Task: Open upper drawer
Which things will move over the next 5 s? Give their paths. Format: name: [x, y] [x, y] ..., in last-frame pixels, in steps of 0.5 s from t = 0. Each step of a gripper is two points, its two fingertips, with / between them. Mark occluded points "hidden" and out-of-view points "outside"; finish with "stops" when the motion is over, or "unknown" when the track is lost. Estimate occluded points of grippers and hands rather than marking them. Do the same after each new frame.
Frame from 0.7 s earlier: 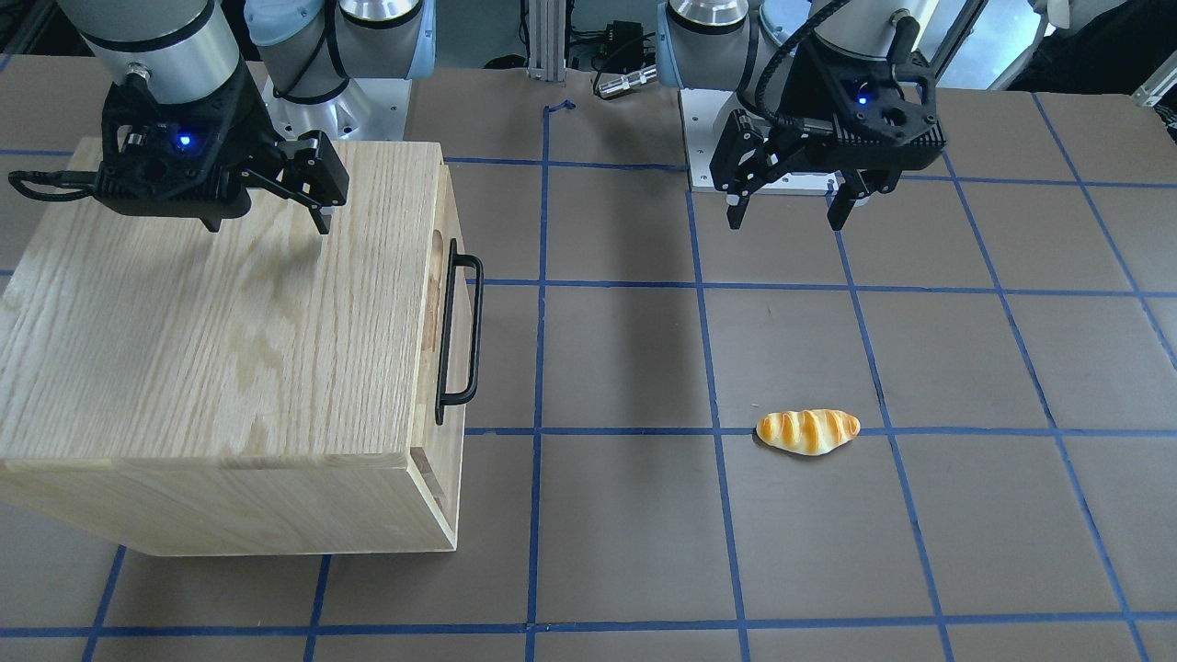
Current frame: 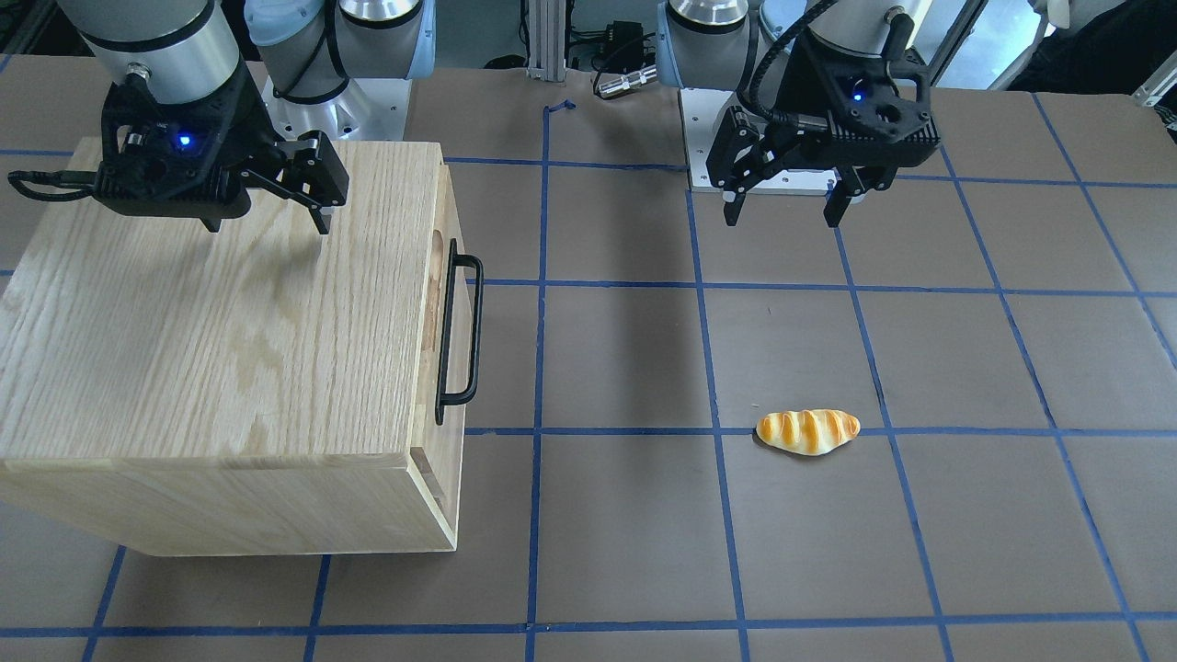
wooden upper drawer with black handle: [337, 331] [337, 331] [337, 331] [337, 331] [337, 331] [337, 331] [345, 331] [381, 331] [450, 331] [520, 331] [539, 331]
robot's left gripper: [829, 212]/[734, 215] [825, 212]/[731, 215] [823, 214]/[729, 216] [742, 236]/[654, 230] [624, 284]/[540, 269] [566, 330]/[484, 313] [555, 344]/[476, 327] [605, 348]/[527, 334] [700, 349]/[622, 342] [759, 337]/[681, 332] [805, 325]/[724, 324]

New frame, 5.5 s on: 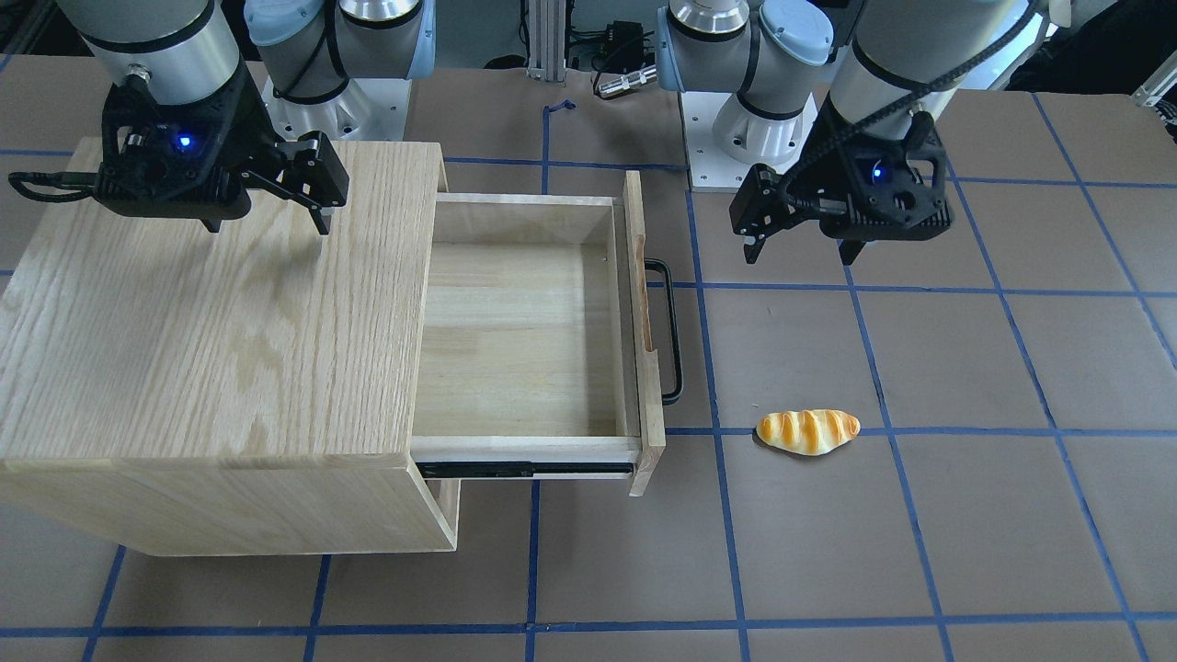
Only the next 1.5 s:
robot's left gripper: [842, 249]/[752, 251] [839, 205]/[745, 206] [835, 232]/[739, 231] [827, 238]/[732, 236]

